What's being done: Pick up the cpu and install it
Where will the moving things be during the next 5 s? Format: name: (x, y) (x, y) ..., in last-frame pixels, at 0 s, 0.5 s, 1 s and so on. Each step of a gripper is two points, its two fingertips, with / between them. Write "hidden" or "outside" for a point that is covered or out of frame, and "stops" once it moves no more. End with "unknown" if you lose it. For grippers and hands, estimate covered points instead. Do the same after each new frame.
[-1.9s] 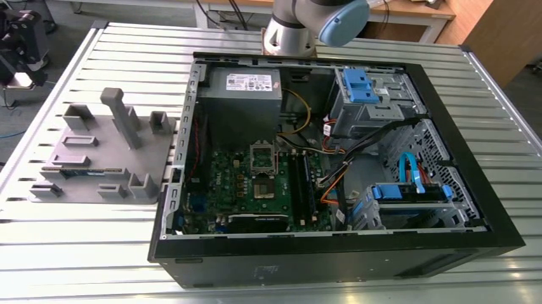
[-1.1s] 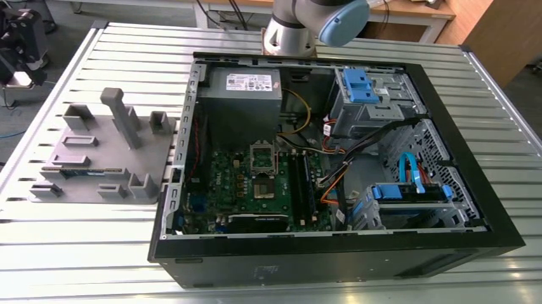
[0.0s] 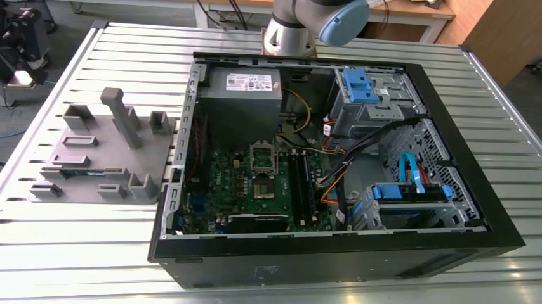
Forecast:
square silver CPU chip: (19, 79) (21, 79) (22, 79) (23, 79) (24, 79) (26, 79) (28, 79) (30, 79) (33, 79) (38, 79) (44, 79)
gripper: (47, 88)/(20, 88) (47, 88)/(21, 88) (48, 88)/(21, 88) (49, 88)/(22, 88) (50, 88)/(24, 88) (51, 88)/(25, 88) (54, 88)/(28, 88) (55, 88)/(28, 88) (57, 88)/(31, 89) (62, 88)/(35, 89) (68, 88)/(42, 89)

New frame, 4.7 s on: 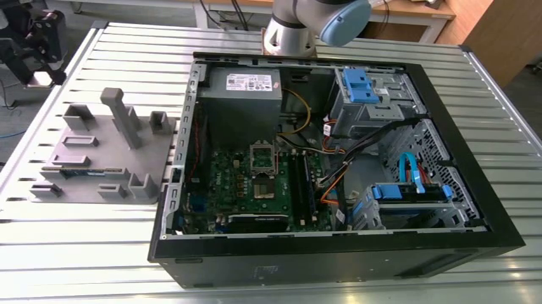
square silver CPU chip: (40, 79) (46, 79) (52, 79) (57, 80) (61, 80) (64, 80) (68, 80) stops
gripper: (64, 88)/(38, 89) (71, 88)/(44, 89) (76, 88)/(49, 89) (80, 88)/(54, 89) (84, 88)/(58, 89) (88, 88)/(62, 89) (91, 89)/(65, 89) stops

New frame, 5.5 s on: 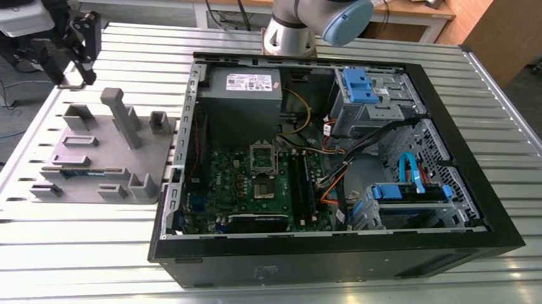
square silver CPU chip: (72, 80) (74, 80) (77, 80) (79, 80) (81, 80) (83, 80) (84, 80) (86, 80) (88, 80) stops
gripper: (94, 88)/(68, 88) (96, 88)/(70, 88) (98, 88)/(72, 88) (100, 88)/(74, 88) (102, 88)/(76, 88) (104, 88)/(78, 88) (106, 88)/(80, 88) (108, 88)/(82, 88) (110, 88)/(84, 88) stops

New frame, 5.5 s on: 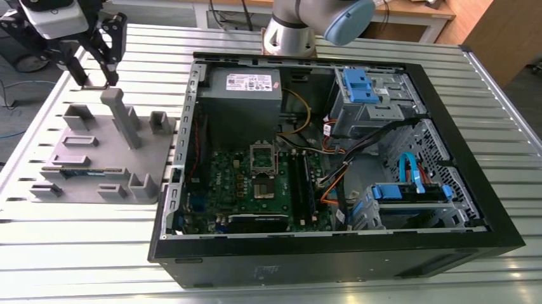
square silver CPU chip: (95, 80) (97, 81) (99, 81) (102, 81) (105, 81) (107, 81) (109, 81) (111, 81) (113, 81) stops
gripper: (116, 88)/(90, 88) (118, 88)/(92, 88) (120, 88)/(95, 88) (123, 88)/(97, 89) (125, 88)/(99, 89) (127, 88)/(102, 89) (130, 88)/(104, 89) (132, 88)/(106, 89) (134, 88)/(108, 89) stops

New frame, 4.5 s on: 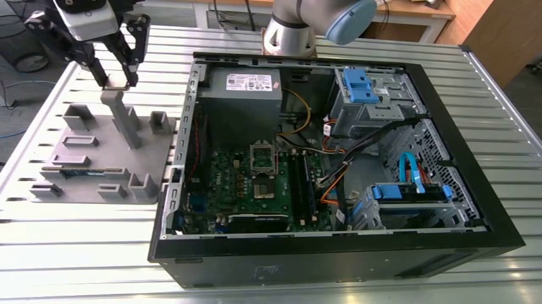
square silver CPU chip: (116, 81) (118, 81) (119, 81) (122, 82) (123, 82) (125, 82) (127, 82) (130, 82) (133, 82) (136, 82) (141, 83)
gripper: (136, 88)/(110, 89) (138, 88)/(112, 89) (139, 88)/(114, 89) (141, 88)/(115, 89) (143, 88)/(117, 89) (144, 88)/(119, 89) (146, 88)/(120, 89) (148, 88)/(122, 89) (151, 88)/(125, 89) (155, 89)/(129, 89) (159, 89)/(134, 89)

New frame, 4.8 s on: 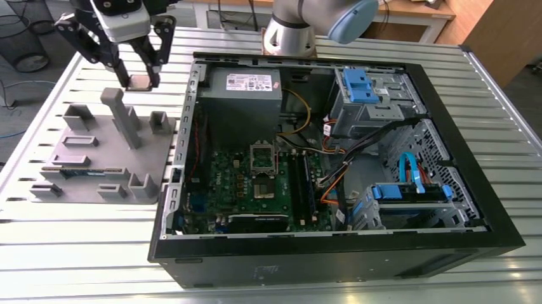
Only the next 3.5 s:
square silver CPU chip: (140, 83) (144, 83) (148, 83) (152, 83) (156, 83) (161, 83) (166, 83) (171, 83)
gripper: (157, 89)/(132, 89) (161, 89)/(136, 89) (166, 89)/(140, 89) (169, 89)/(144, 89) (173, 89)/(148, 89) (177, 89)/(152, 89) (182, 89)/(157, 89) (187, 89)/(162, 89)

